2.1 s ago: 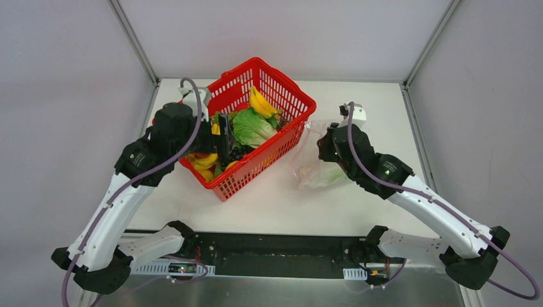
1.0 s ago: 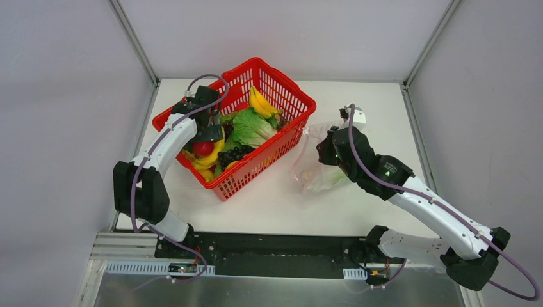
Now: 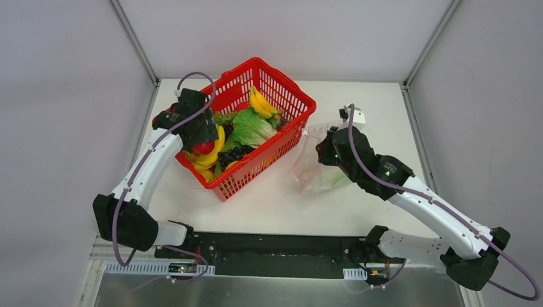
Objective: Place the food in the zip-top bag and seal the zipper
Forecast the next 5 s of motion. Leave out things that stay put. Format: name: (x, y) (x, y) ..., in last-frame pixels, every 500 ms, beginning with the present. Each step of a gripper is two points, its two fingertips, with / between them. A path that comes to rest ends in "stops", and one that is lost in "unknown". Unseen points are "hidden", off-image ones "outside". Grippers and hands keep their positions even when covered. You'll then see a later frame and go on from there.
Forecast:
clear zip-top bag: (324, 159) (325, 159) (327, 159) (329, 161) (322, 163) (323, 165) (326, 165) (333, 162) (339, 160) stops
napa cabbage: (326, 176) (328, 178) (330, 179) (332, 181) (324, 180) (326, 184) (331, 184) (337, 180) (342, 177) stops
red apple: (204, 144) (243, 149) (286, 163) (310, 165) (316, 154) (317, 156) (309, 162) (327, 157) (354, 157) (362, 159) (362, 159)
robot's left gripper: (195, 142)/(213, 138) (226, 132)/(243, 132) (289, 158)/(302, 164) (304, 154)/(317, 160) (307, 144)/(323, 150) (316, 148)/(332, 154) (302, 158)/(318, 161) (306, 153)/(327, 155) (296, 152)/(318, 156) (289, 167)/(307, 170) (303, 173)/(303, 173)
robot's right gripper: (318, 146)/(318, 146) (319, 147)/(319, 147) (319, 149)/(319, 149) (320, 152)/(320, 152) (324, 150)/(324, 150) (329, 141)/(329, 141) (316, 145)/(316, 145) (325, 138)/(325, 138) (332, 135)/(332, 135) (333, 137)/(333, 137) (335, 140)/(335, 140)

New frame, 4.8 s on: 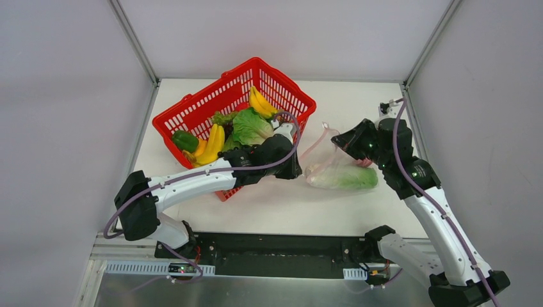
clear zip-top bag: (340, 161) (344, 164) (357, 166) (348, 170) (339, 171) (338, 171) (336, 169) (334, 166) (337, 166) stops
napa cabbage: (343, 177) (350, 181) (355, 187) (347, 191) (342, 190) (341, 188) (339, 185) (337, 178) stops
red apple: (362, 159) (361, 159) (359, 166) (355, 169) (356, 170) (359, 170) (357, 166) (354, 162) (358, 162) stops
robot's left gripper: (299, 171)/(302, 171) (317, 181)/(317, 181) (334, 187)/(334, 187) (326, 188)/(326, 188) (290, 172)/(307, 175) (289, 156)/(308, 159) (305, 163)/(305, 163) (301, 148)/(304, 149) (291, 143)/(315, 150) (226, 122)/(253, 125) (189, 132)/(215, 126)
robot's right gripper: (334, 138)/(334, 138) (340, 144)/(340, 144) (369, 143)/(369, 143) (360, 143)/(360, 143) (328, 147)/(328, 147) (326, 146)/(326, 146) (330, 147)/(330, 147) (333, 146)/(333, 146) stops

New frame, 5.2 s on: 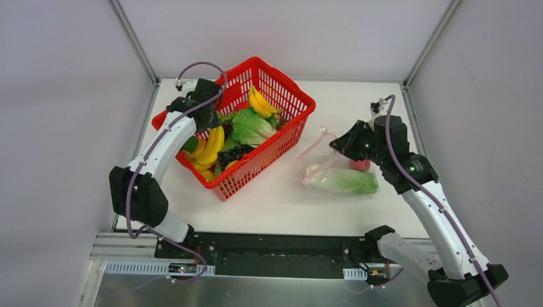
green bell pepper: (185, 142) (186, 142) (187, 142) (191, 142) (196, 139) (195, 138) (196, 139) (196, 139) (199, 136) stops
robot's left gripper: (180, 132)/(204, 125) (170, 134)/(194, 126) (174, 138)/(194, 132) (185, 129)/(185, 129) (216, 131)/(221, 130) (189, 130)/(215, 124) (183, 136)/(207, 130) (185, 134)/(208, 128) (198, 127)/(201, 126) (196, 129)/(209, 126) (190, 138)/(211, 132)

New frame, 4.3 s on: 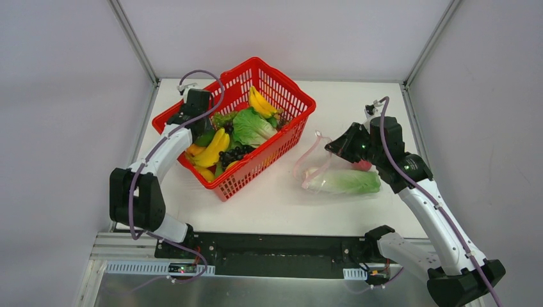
clear zip-top bag: (340, 166) (340, 166) (340, 166) (340, 166) (340, 166) (339, 167) (337, 167) (335, 169) (330, 167) (328, 165) (329, 163)
green bell pepper: (202, 136) (202, 135) (202, 133) (203, 129) (204, 123) (232, 125) (283, 152) (312, 167) (315, 164) (325, 159) (339, 161)
robot's left gripper: (202, 127)/(205, 126) (189, 136)/(211, 131) (195, 135)/(212, 129) (201, 134)/(208, 132) (197, 133)/(207, 130) (219, 127)/(230, 127) (274, 156)/(284, 161) (302, 169)/(311, 173) (310, 162)/(319, 164) (306, 156)/(324, 161) (300, 154)/(321, 162)
robot's right gripper: (327, 146)/(327, 146) (327, 146)/(327, 146) (326, 146)/(326, 146) (326, 146)/(326, 146) (326, 146)/(326, 146) (326, 146)/(326, 146) (326, 147)/(326, 147) (322, 151)/(322, 151) (318, 152)/(318, 152) (323, 146)/(323, 146) (329, 142)/(329, 142)

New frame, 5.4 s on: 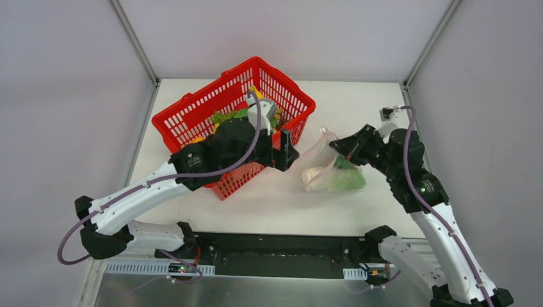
yellow-green lemon: hidden (232, 167) (232, 167) (231, 168) (229, 168) (227, 169) (223, 167) (221, 168) (219, 169) (217, 159) (215, 141)
robot's left gripper: (274, 144)/(298, 154) (223, 134)/(250, 137) (215, 154)/(241, 154) (223, 162)/(247, 160) (228, 169)/(247, 167) (228, 167)/(239, 166) (218, 159)/(230, 158) (215, 166)/(236, 165) (215, 169)/(233, 169) (212, 165)/(229, 165) (209, 155)/(227, 153)

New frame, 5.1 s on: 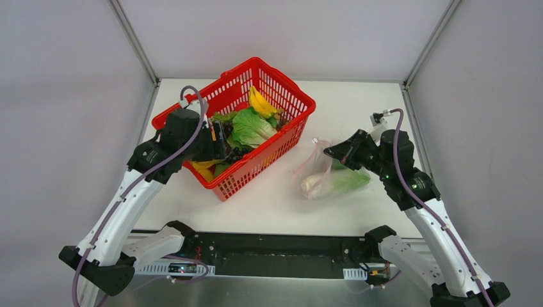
clear zip-top bag: (329, 170) (329, 170) (330, 179) (324, 186) (323, 186) (323, 189) (323, 187) (327, 177) (321, 170) stops
napa cabbage: (335, 182) (335, 182) (335, 192) (328, 201) (327, 202) (327, 206) (327, 204) (331, 194) (324, 187) (317, 183) (316, 182)
red apple: hidden hidden hidden (337, 159) (335, 160) (333, 162) (332, 162) hidden hidden (344, 172) (342, 172)
green bell pepper: (343, 164) (343, 164) (337, 170) (325, 173) (323, 175) (322, 177) (322, 176) hidden hidden (333, 170) (334, 169)
yellow-green lemon: (215, 136) (256, 142) (284, 164) (280, 180) (279, 183) (277, 184) (276, 183) (306, 174) (315, 159) (327, 146) (327, 153)
robot's left gripper: (214, 151)/(231, 149) (250, 146)/(263, 149) (280, 167)/(294, 174) (275, 182)/(289, 188) (272, 189)/(286, 196) (270, 183)/(285, 190) (269, 182)/(283, 190) (298, 174)/(312, 182) (305, 160)/(322, 166) (318, 150)/(336, 156) (310, 150)/(333, 161)
robot's right gripper: (326, 150)/(326, 150) (325, 150)/(325, 150) (319, 169)/(319, 169) (308, 186)/(308, 186) (298, 190)/(298, 190) (314, 189)/(314, 189) (308, 180)/(308, 180) (314, 161)/(314, 161) (324, 152)/(324, 152) (337, 145)/(337, 145) (342, 140)/(342, 140)

